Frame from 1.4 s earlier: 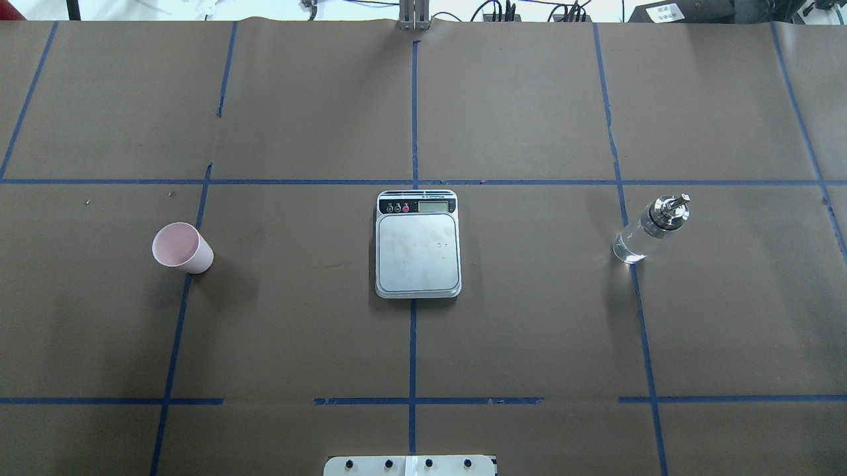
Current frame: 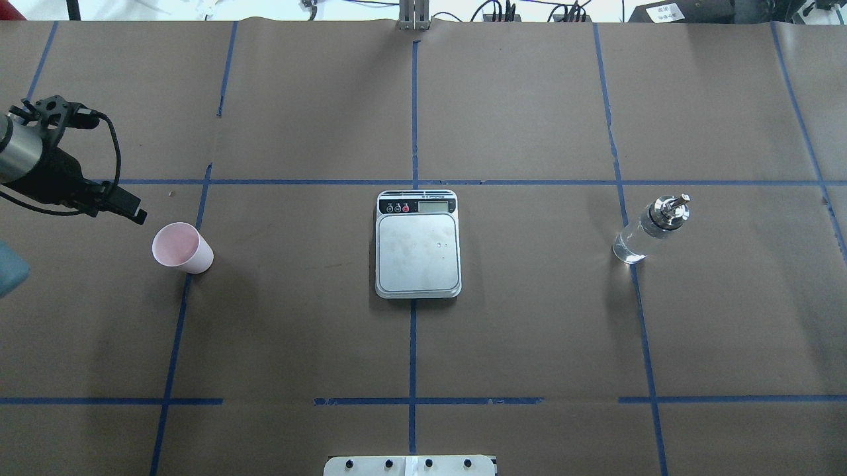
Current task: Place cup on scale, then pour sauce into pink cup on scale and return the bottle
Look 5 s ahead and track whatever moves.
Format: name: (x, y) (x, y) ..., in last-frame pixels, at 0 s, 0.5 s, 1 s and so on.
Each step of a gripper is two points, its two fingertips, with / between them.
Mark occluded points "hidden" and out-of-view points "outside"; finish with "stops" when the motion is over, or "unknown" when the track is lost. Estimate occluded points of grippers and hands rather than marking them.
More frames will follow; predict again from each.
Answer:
pink cup: (183, 249) (183, 249) (183, 249) (181, 251) (212, 238) (272, 212) (347, 217) (409, 227) (419, 231) stops
robot's left gripper: (96, 212)/(140, 219) (119, 229)/(163, 235) (128, 242)/(172, 249) (143, 251)/(169, 255) (166, 248)/(168, 248) (241, 212)/(242, 211) (351, 218)/(353, 218) (395, 229)/(396, 229) (393, 234)/(397, 234) (367, 213)/(386, 209) (267, 152)/(291, 150)
robot's right gripper: outside outside outside outside outside outside outside outside outside (825, 193)/outside (726, 222)/(768, 223)

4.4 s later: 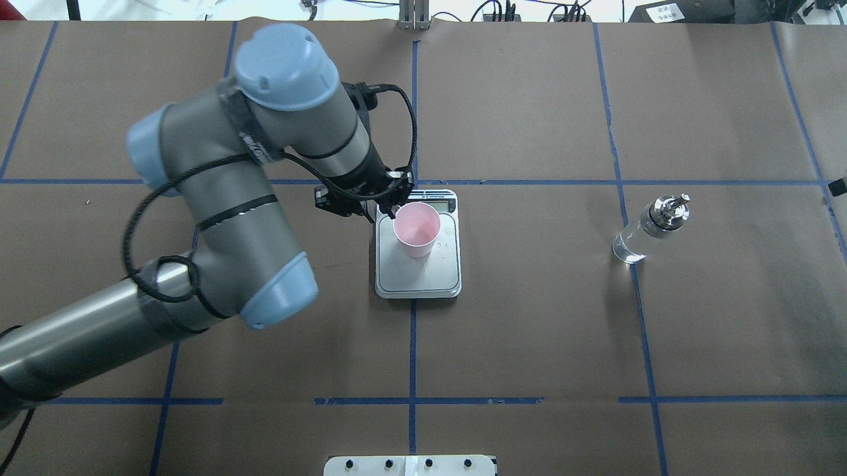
robot's left gripper: (374, 219)/(393, 215) (277, 157)/(301, 155) (222, 120)/(247, 119) (190, 104)/(216, 103) (165, 90)/(191, 89) (159, 90)/(188, 90) (154, 93)/(183, 94) (154, 93)/(182, 94) stops
robot's right gripper: (832, 194)/outside (735, 215)/(776, 216) (674, 275)/(719, 274) (642, 267)/(691, 266) (631, 267)/(683, 263) (635, 263)/(687, 261) (627, 245)/(680, 245) (626, 238)/(678, 238) (623, 240)/(674, 239) (618, 240)/(668, 238) (615, 241)/(665, 238)

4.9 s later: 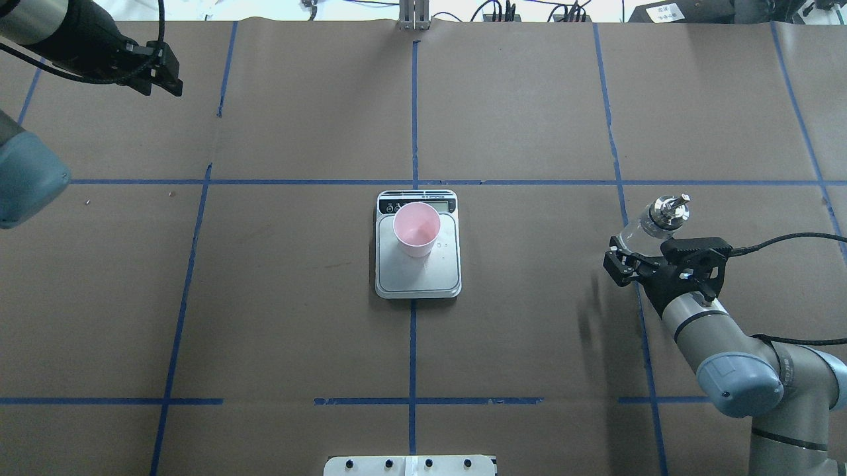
clear glass bottle with metal spout: (648, 231) (648, 231) (648, 231) (648, 230) (640, 221) (624, 210) (585, 193) (543, 188) (517, 193) (520, 205) (520, 208)
robot's right gripper: (614, 241)/(664, 238) (619, 239)/(669, 236) (615, 230)/(665, 227) (614, 228)/(662, 225) (613, 218)/(648, 216) (603, 204)/(639, 199) (567, 193)/(605, 183) (523, 193)/(559, 181) (510, 199)/(540, 180) (520, 207)/(543, 186) (525, 208)/(539, 185)

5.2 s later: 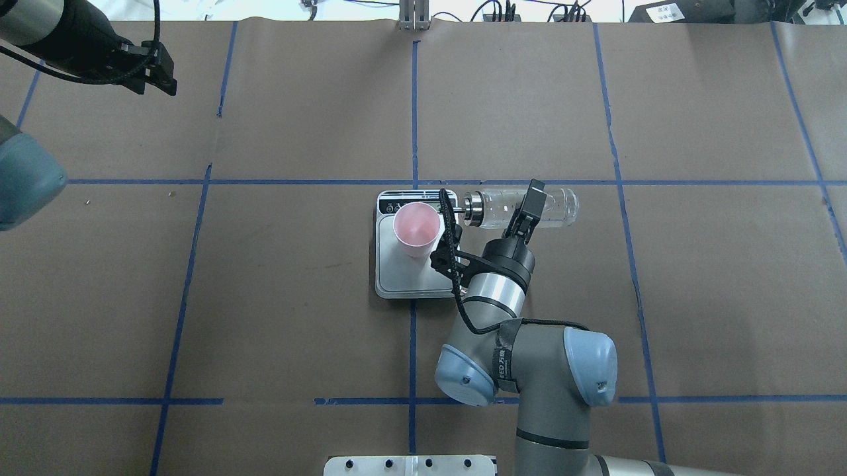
clear glass bottle with metal spout: (520, 208) (520, 204) (519, 200) (517, 193) (514, 186) (514, 179) (515, 171) (516, 165) (521, 165) (534, 176) (536, 190)
robot's right gripper: (525, 208)/(538, 184) (527, 204)/(535, 179) (527, 199)/(533, 173) (529, 193)/(528, 167) (527, 186)/(520, 159) (529, 176)/(519, 150) (530, 168)/(518, 142) (531, 164)/(521, 136) (535, 160)/(527, 132) (543, 174)/(550, 148) (527, 190)/(556, 174)

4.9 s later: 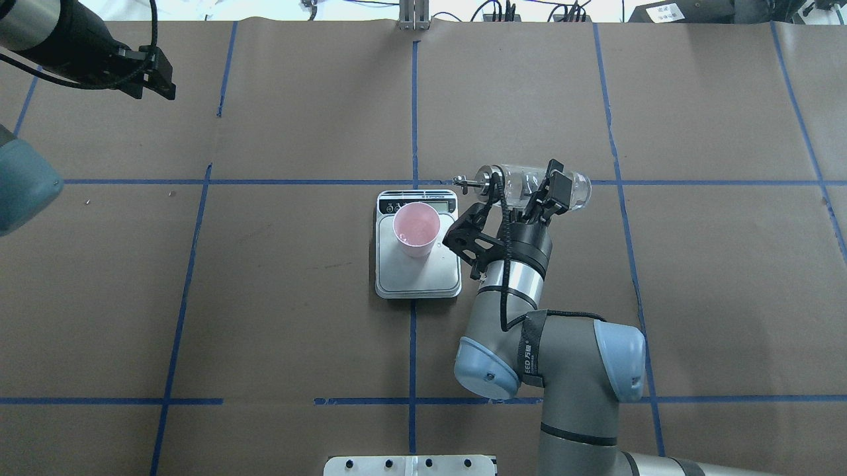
clear glass bottle with metal spout: (532, 186) (548, 202) (585, 217) (631, 230) (633, 235) stops
robot's right gripper: (532, 186)/(556, 166) (527, 196)/(564, 189) (570, 203)/(609, 205) (606, 216)/(642, 220) (607, 224)/(642, 228) (607, 227)/(641, 231) (602, 229)/(649, 234) (619, 231)/(671, 237) (618, 238)/(671, 243) (617, 260)/(670, 262) (670, 286)/(726, 285)

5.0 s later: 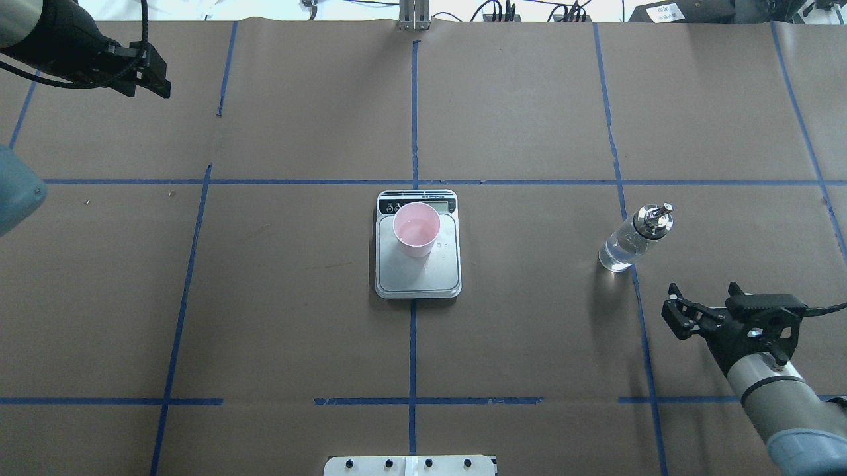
robot's left gripper: (134, 90)/(167, 91) (111, 97)/(143, 103) outside/(24, 70) outside outside outside outside outside outside outside outside
robot's right gripper: (673, 287)/(728, 286) (714, 285)/(769, 279) (759, 241)/(815, 232) (837, 165)/outside outside outside outside outside stops

